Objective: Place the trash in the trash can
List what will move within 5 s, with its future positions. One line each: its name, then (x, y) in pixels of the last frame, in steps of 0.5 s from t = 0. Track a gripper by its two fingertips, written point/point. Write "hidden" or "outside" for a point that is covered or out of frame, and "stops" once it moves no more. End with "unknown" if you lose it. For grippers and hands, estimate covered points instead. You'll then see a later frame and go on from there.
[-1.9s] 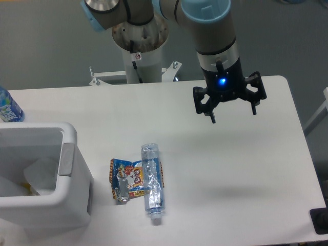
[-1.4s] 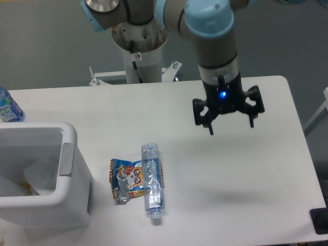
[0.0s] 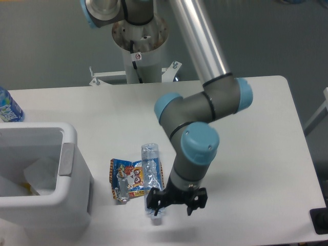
clear plastic bottle: (153, 181) (153, 181) (153, 181) (153, 181) (153, 181) (162, 180) (172, 178) (181, 178) (189, 179) (156, 156) (102, 143)
gripper: (187, 214)/(156, 215) (174, 222)/(144, 223) (172, 222)/(143, 223) (167, 221)/(146, 222) (164, 221)/(148, 222) (163, 219)/(152, 219) (175, 217)/(164, 218) (208, 225)/(194, 227) (222, 216)/(206, 220) (188, 186)/(169, 189) (112, 164)/(90, 164)

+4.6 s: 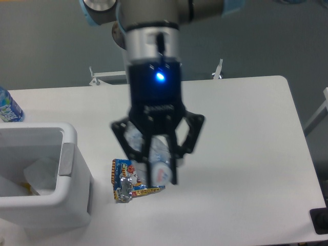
clear plastic bottle: (149, 151) (89, 141) (45, 143) (31, 160) (31, 177) (30, 180) (30, 183) stops
gripper: (170, 181)/(151, 183) (91, 163)/(68, 163) (35, 171)/(11, 169) outside (14, 200)/outside (63, 199)/(6, 196) (173, 183)/(134, 193) (190, 169)/(158, 175) (173, 165)/(144, 166) (159, 167)/(132, 164) (159, 171)/(133, 168)

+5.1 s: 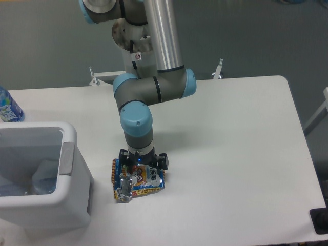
colorful snack wrapper: (138, 178) (138, 178) (138, 178) (141, 179) (143, 181) (145, 184) (155, 193) (157, 205) (86, 186) (27, 164) (21, 168)
gripper: (159, 172)/(133, 169) (159, 173)/(133, 170) (159, 173)/(133, 170) (157, 173)/(138, 171) (156, 173)/(140, 172) (149, 175)/(149, 175) (162, 177)/(162, 177) (172, 194)/(172, 194) (94, 177)/(94, 177) (34, 153)/(34, 153) (26, 163)/(26, 163)

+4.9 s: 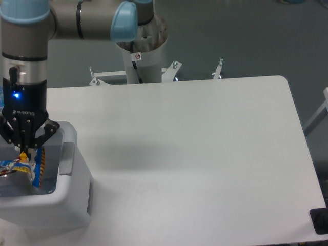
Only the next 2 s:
colorful snack wrapper: (20, 168) (22, 172) (30, 178) (42, 180) (42, 180)
gripper: (25, 162)/(25, 162) (29, 165)/(22, 164) (52, 157)/(9, 152) (87, 147)/(43, 145) (200, 142)/(160, 148)

